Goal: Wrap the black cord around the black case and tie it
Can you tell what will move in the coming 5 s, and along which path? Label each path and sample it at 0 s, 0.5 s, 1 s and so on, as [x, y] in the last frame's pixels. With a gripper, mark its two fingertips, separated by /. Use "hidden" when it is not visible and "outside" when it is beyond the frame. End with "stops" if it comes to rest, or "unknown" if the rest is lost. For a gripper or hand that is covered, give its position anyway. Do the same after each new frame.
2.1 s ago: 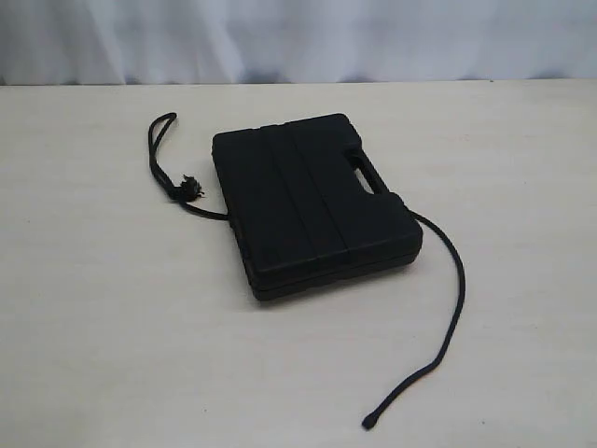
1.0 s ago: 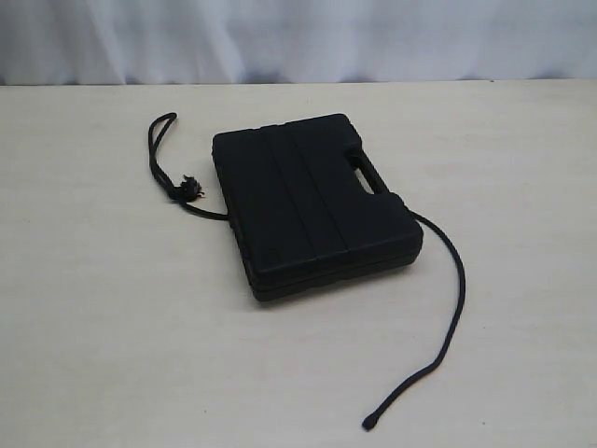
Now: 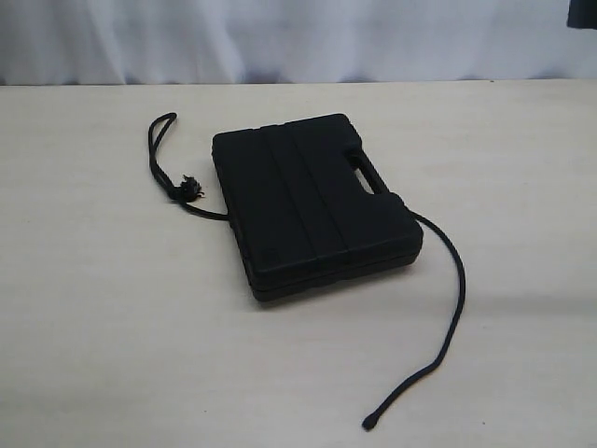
black plastic case: [314, 205] [314, 205] [314, 205] [314, 205] [319, 202] [338, 181] [341, 173] [304, 177] [282, 187] stops
black cord: [317, 243] [317, 243] [317, 243] [317, 243] [322, 244] [340, 243] [356, 241] stops
robot's left gripper: outside [66, 89]/[66, 89] [132, 126]/[132, 126] [119, 120]/[149, 135] [118, 122]/[154, 139] [121, 121]/[157, 138] [123, 121]/[159, 138] [140, 126]/[176, 136] [189, 159]/[221, 173] stops
robot's right gripper: outside [474, 110]/[478, 109] [359, 142]/[387, 137] [355, 182]/[383, 173] [362, 173]/[372, 171] [365, 101]/[382, 100] [332, 72]/[340, 71] [320, 87]/[324, 86] [321, 90]/[325, 89] [365, 79]/[368, 78] [346, 238]/[349, 234]

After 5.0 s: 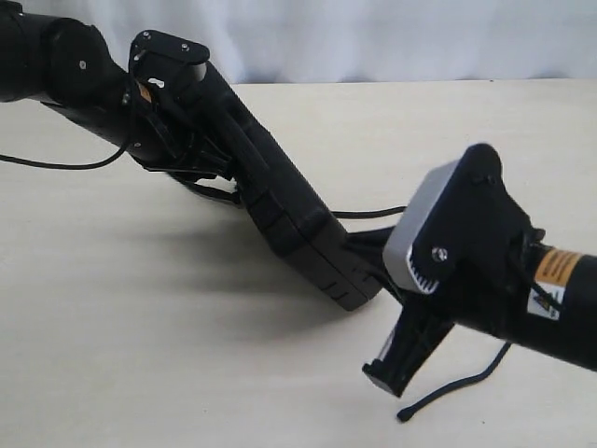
black plastic case: [278, 189] [278, 189] [278, 189] [282, 184] [326, 170] [334, 169] [343, 168] [367, 167] [393, 166] stops
black cord: [356, 241] [356, 241] [356, 241] [356, 241] [360, 240] [364, 239] [368, 239] [374, 238] stops
robot's left gripper: [190, 158]/[222, 173] [190, 158]/[222, 173] [189, 160]/[221, 175] [191, 158]/[224, 172] [149, 109]/[185, 123] [162, 182]/[195, 174] [227, 185]/[256, 168] [248, 187]/[276, 171] [253, 210]/[278, 189] [253, 184]/[280, 167] [229, 164]/[257, 180]
robot's right gripper: [346, 238]/[349, 234] [334, 361]/[384, 266] [306, 304]/[373, 223] [283, 241]/[329, 199] [330, 209]/[381, 189] [340, 206]/[392, 188] [340, 206]/[392, 188] [364, 186]/[420, 169] [386, 179]/[444, 163] stops

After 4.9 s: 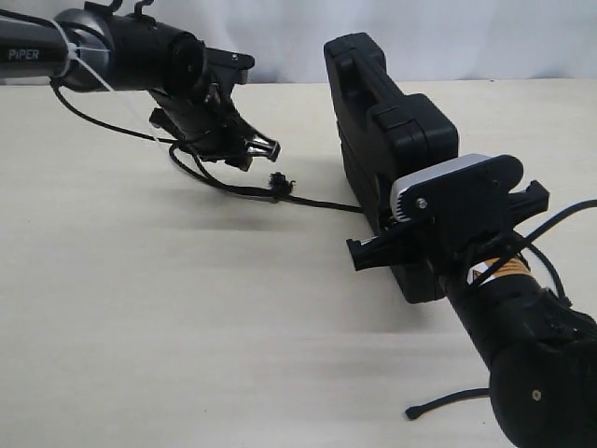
black cord: [376, 239] [376, 239] [376, 239] [376, 239] [378, 241] [379, 242] [379, 242] [379, 242] [371, 245] [340, 246] [319, 253]
robot's left gripper: [224, 160]/[254, 169] [280, 155]/[294, 183] [292, 163]/[304, 187] [271, 160]/[281, 181] [281, 174]/[289, 193] [274, 148]/[282, 169] [251, 173]/[267, 200] [299, 186]/[304, 213] [282, 206]/[282, 213] [225, 196]/[225, 203] [216, 192]/[224, 202]
robot's right gripper: [383, 179]/[441, 162] [379, 182]/[437, 163] [386, 186]/[443, 168] [389, 188]/[447, 171] [389, 189]/[447, 172] [389, 190]/[446, 172] [389, 190]/[446, 173] [389, 191]/[446, 173] [388, 192]/[445, 174] [389, 193]/[446, 174] [383, 201]/[438, 182]

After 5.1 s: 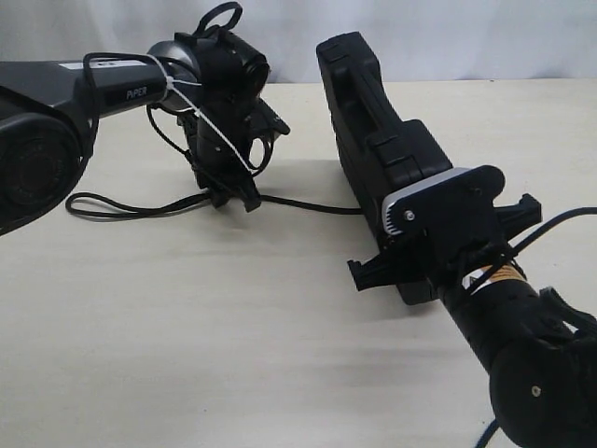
black plastic case: [385, 170] [382, 171] [378, 171] [376, 172] [375, 172] [373, 172] [375, 172] [377, 172] [404, 163] [412, 159] [405, 159]
black cord: [315, 254] [315, 254] [315, 254] [315, 254] [318, 247] [325, 229] [340, 229] [347, 228] [364, 215] [366, 207] [368, 204]
robot's left gripper: [210, 189]/[224, 207] [180, 150]/[224, 149] [217, 212]/[246, 184] [212, 200]/[231, 168] [213, 202]/[218, 191] [190, 152]/[202, 151] [182, 156]/[191, 164] [208, 144]/[216, 152] [231, 124]/[239, 135] [208, 128]/[216, 140] [220, 124]/[229, 137]
robot's right gripper: [382, 204]/[436, 184] [380, 208]/[434, 188] [376, 210]/[429, 189] [374, 213]/[427, 192] [374, 214]/[427, 193] [373, 213]/[427, 193] [373, 211]/[427, 194] [377, 210]/[431, 195] [397, 199]/[452, 190] [405, 191]/[460, 186] [401, 192]/[455, 186]

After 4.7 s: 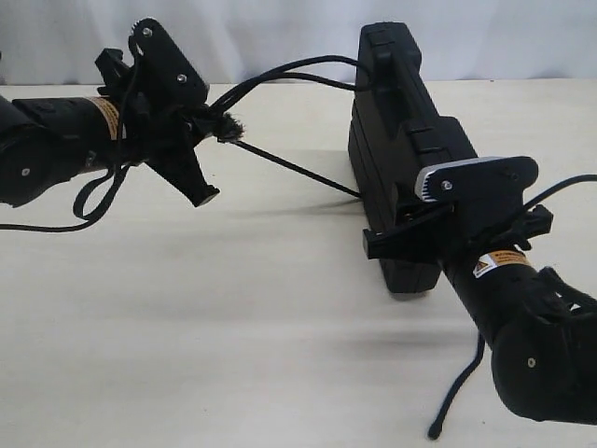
black plastic case: [409, 159] [403, 159] [378, 161] [334, 169] [317, 178] [322, 180] [326, 181] [328, 183] stops
black cord: [366, 202] [369, 206] [372, 211] [372, 219] [370, 222] [373, 221] [375, 220] stops
robot's left gripper: [206, 116]/[215, 129] [236, 131]/[244, 144] [252, 147]/[259, 160] [254, 151]/[260, 163] [256, 165]/[262, 177] [277, 144]/[283, 157] [272, 143]/[279, 155] [270, 144]/[277, 156] [268, 145]/[275, 157] [261, 149]/[268, 161] [261, 150]/[267, 162]
robot's right gripper: [402, 192]/[456, 186] [400, 192]/[455, 186] [378, 196]/[430, 180] [332, 219]/[377, 188] [343, 229]/[382, 191] [348, 237]/[387, 198] [332, 256]/[385, 212] [354, 223]/[420, 185] [383, 135]/[422, 121] [374, 152]/[397, 132] [368, 185]/[385, 159]

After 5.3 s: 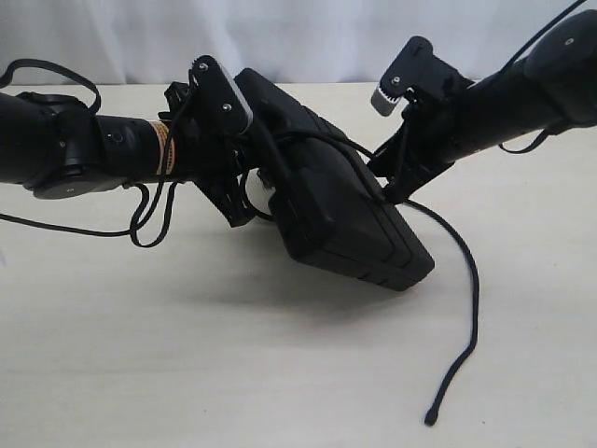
black plastic case: [329, 187] [328, 188] [311, 225] [311, 225] [312, 224] [314, 222] [319, 222] [327, 225] [337, 227] stops
black cord: [380, 220] [380, 217] [369, 213] [369, 213] [370, 213] [371, 213] [376, 218] [380, 217] [388, 213] [384, 210] [384, 210]
robot's left gripper: [260, 150]/[267, 162] [258, 148]/[267, 164] [203, 92]/[231, 137] [299, 108]/[318, 157] [312, 121]/[314, 124] [306, 109]/[307, 111] [312, 111]/[313, 113] [313, 112]/[314, 114] [317, 114]/[318, 116] [303, 117]/[304, 120] [303, 116]/[304, 118]
robot's right gripper: [371, 169]/[379, 160] [374, 157]/[377, 155] [378, 127]/[381, 125] [376, 129]/[380, 127] [376, 129]/[379, 127] [383, 139]/[387, 140] [412, 178]/[415, 181] [420, 169]/[424, 170] [443, 158]/[473, 166] [453, 102]/[505, 112] [429, 163]/[454, 127]

